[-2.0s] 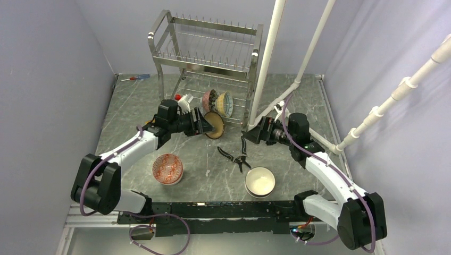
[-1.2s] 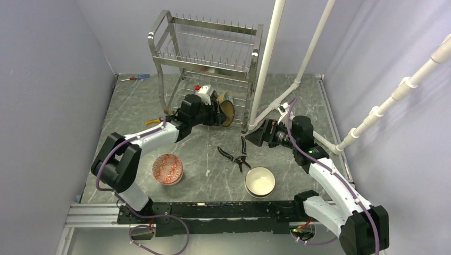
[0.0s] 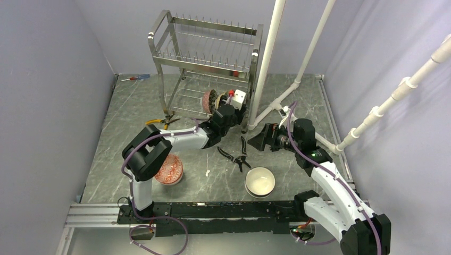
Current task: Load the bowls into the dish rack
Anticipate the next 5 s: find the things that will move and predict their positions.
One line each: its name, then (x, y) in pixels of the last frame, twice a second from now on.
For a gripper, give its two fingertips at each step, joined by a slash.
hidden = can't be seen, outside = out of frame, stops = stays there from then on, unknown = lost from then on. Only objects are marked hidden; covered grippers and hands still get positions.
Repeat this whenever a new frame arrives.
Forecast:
brown patterned bowl: (238, 110) (239, 108) (240, 108) (240, 108) (240, 108) (238, 107) (228, 104) (209, 98) (190, 94) (190, 98) (193, 100)
robot's left gripper: (229, 104)/(241, 109) (228, 100)/(240, 105) (228, 104)/(240, 109) (227, 102)/(239, 107) (227, 101)/(239, 106) (228, 101)/(239, 107) (226, 93)/(239, 98) (202, 96)/(215, 98) (179, 96)/(192, 96) (181, 101)/(194, 103) (184, 98)/(196, 100)

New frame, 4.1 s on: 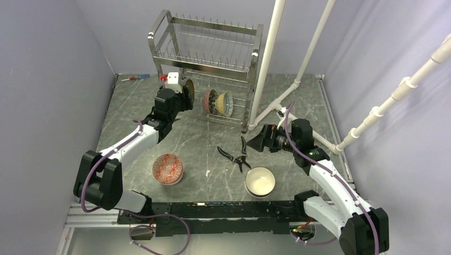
brown patterned bowl: (187, 93) (191, 99) (193, 100) stops
robot's left gripper: (178, 96)/(191, 96) (182, 102)/(195, 104) (184, 98)/(197, 100) (185, 97)/(197, 99) (186, 98)/(198, 101) (186, 99)/(198, 102) (184, 98)/(199, 101) (179, 91)/(196, 94) (171, 98)/(190, 99) (171, 129)/(189, 127) (181, 135)/(197, 134)
robot's right gripper: (248, 143)/(260, 142) (247, 143)/(260, 142) (247, 143)/(260, 142) (247, 143)/(260, 142) (247, 142)/(260, 142) (247, 143)/(260, 142) (247, 142)/(260, 142) (247, 142)/(260, 142) (246, 143)/(259, 143) (247, 144)/(259, 144) (251, 152)/(265, 152)

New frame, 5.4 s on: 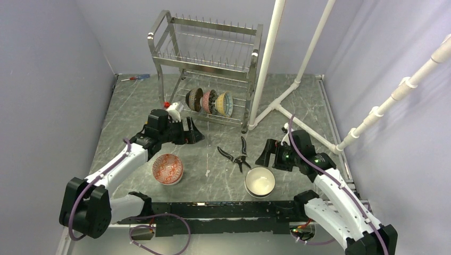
teal bowl with white inside: (260, 182) (259, 182) (259, 179) (258, 174) (248, 162) (239, 147) (234, 141) (233, 138) (233, 139) (233, 139) (226, 138)
robot's left gripper: (189, 137)/(204, 137) (189, 136)/(203, 136) (188, 137)/(203, 137) (188, 137)/(203, 137) (189, 136)/(203, 135) (197, 134)/(208, 130) (215, 145)/(225, 142) (222, 145)/(231, 141) (229, 144)/(234, 140) stops
robot's right gripper: (256, 162)/(272, 166) (263, 176)/(273, 178) (270, 180)/(272, 181) (269, 178)/(271, 178) (259, 163)/(260, 163) (248, 145)/(250, 145) (243, 138)/(244, 138) stops

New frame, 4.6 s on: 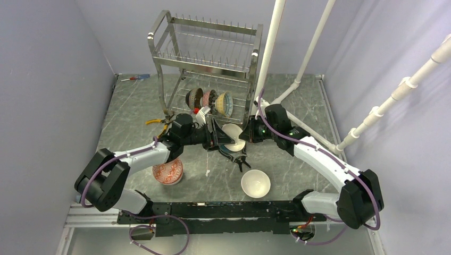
teal bowl with white inside: (233, 139) (223, 138) (214, 137) (201, 125) (189, 110) (182, 98) (178, 88) (179, 90) (181, 93) (184, 94) (186, 94)
robot's left gripper: (227, 146)/(234, 142) (227, 147)/(233, 143) (210, 145)/(217, 141) (190, 129)/(202, 129) (177, 117)/(191, 119) (174, 101)/(188, 104) (171, 90)/(185, 92) stops
robot's right gripper: (240, 136)/(241, 136) (239, 136)/(242, 136) (233, 133)/(243, 131) (233, 137)/(246, 135) (233, 139)/(246, 137) (233, 140)/(246, 138) (233, 141)/(247, 139) (234, 144)/(247, 142) stops

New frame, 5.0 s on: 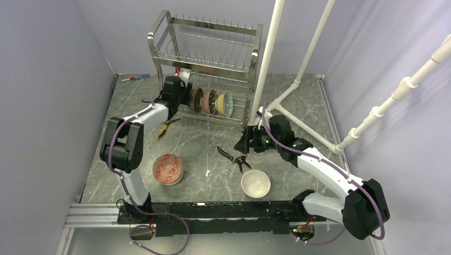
teal bowl with white inside: (186, 94) (187, 94) (186, 94) (182, 94) (181, 91) (182, 89) (179, 88) (175, 87) (174, 87) (177, 89) (185, 103)
steel dish rack: (206, 69) (206, 69) (205, 69) (205, 69) (205, 69) (205, 69) (205, 69) (205, 69) (205, 69) (204, 70) (199, 76)
robot's left gripper: (171, 91)/(184, 95) (170, 92)/(184, 96) (169, 91)/(184, 96) (168, 94)/(178, 95) (166, 94)/(172, 95) (165, 89)/(165, 89) (164, 86)/(165, 86) (163, 79)/(164, 79) (164, 81)/(165, 82) (162, 81)/(163, 81) (168, 107)/(168, 107)

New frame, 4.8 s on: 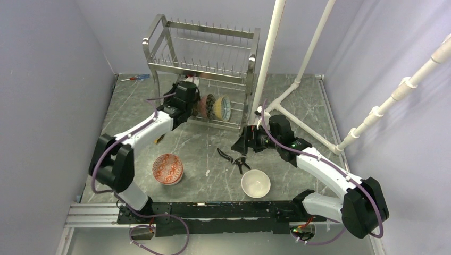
brown patterned bowl: (193, 104) hidden hidden hidden (182, 122) (182, 122) (182, 122) (182, 122) hidden hidden hidden
teal bowl with white inside: (183, 97) (187, 116) (192, 135) (196, 137) (189, 137) (187, 135) (186, 134) (193, 138) (204, 141) (208, 142) (213, 143)
steel dish rack: (202, 73) (194, 82) (186, 91) stops
pink bowl with dark floral inside: (207, 106) (203, 115) (198, 123) (198, 124) (198, 124) (198, 124) (198, 124) (198, 124) (197, 123) stops
yellow bowl with blue inside: (221, 108) (217, 117) (213, 125) (213, 125) (213, 125) (213, 125) (213, 125) (213, 125) (212, 124) stops
black pliers: (236, 158) (234, 164) (232, 170) stops
yellow-handled pliers: (161, 130) (160, 136) (159, 142) (159, 142) hidden hidden hidden hidden hidden hidden hidden
robot's left gripper: (166, 95)/(167, 96) (171, 119)/(172, 119) (179, 130)/(179, 130) (184, 133)/(185, 133) (177, 133)/(178, 134) (176, 133)/(177, 133) (173, 126)/(173, 126) (185, 134)/(186, 135) (194, 136)/(195, 136) (196, 134)/(202, 134) (193, 140)/(210, 139)
robot's right gripper: (232, 147)/(245, 144) (225, 141)/(237, 139) (225, 136)/(236, 134) (224, 135)/(234, 134) (223, 136)/(233, 135) (223, 136)/(233, 136) (222, 137)/(232, 136) (220, 139)/(231, 138) (210, 140)/(222, 137) (217, 141)/(217, 141) (218, 143)/(219, 143)

